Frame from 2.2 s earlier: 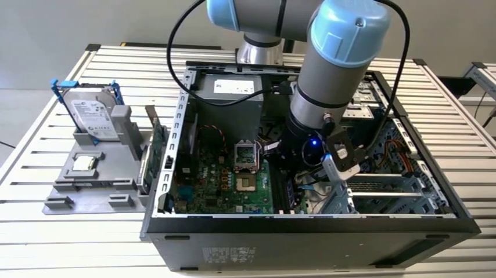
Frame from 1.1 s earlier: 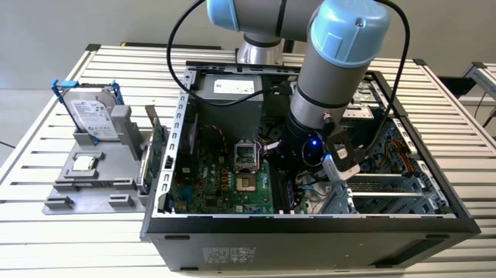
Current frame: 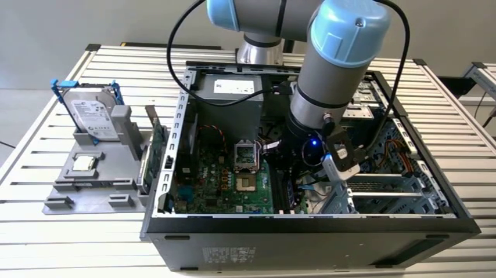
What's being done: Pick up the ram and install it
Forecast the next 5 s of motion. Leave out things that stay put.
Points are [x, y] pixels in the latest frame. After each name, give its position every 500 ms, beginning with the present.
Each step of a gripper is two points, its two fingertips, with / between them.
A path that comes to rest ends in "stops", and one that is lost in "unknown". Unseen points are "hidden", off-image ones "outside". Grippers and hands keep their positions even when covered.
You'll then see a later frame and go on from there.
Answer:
gripper: [311, 175]/[269, 174] [312, 173]/[269, 172] [314, 169]/[270, 168] [315, 165]/[271, 164] [316, 165]/[271, 163] [292, 168]/[292, 168] stops

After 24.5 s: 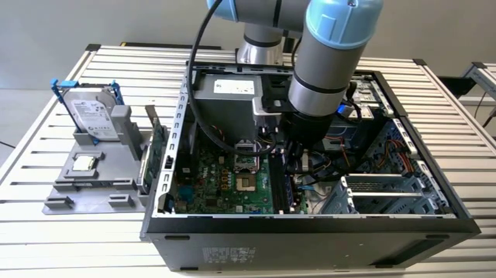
gripper: [288, 173]/[288, 173] [289, 172]/[289, 172] [290, 168]/[290, 168] [291, 164]/[291, 164] [293, 160]/[293, 160] [294, 156]/[294, 156] [296, 152]/[296, 152] [297, 148]/[297, 148] [299, 143]/[299, 143] [300, 138]/[300, 138] [302, 133]/[302, 133]

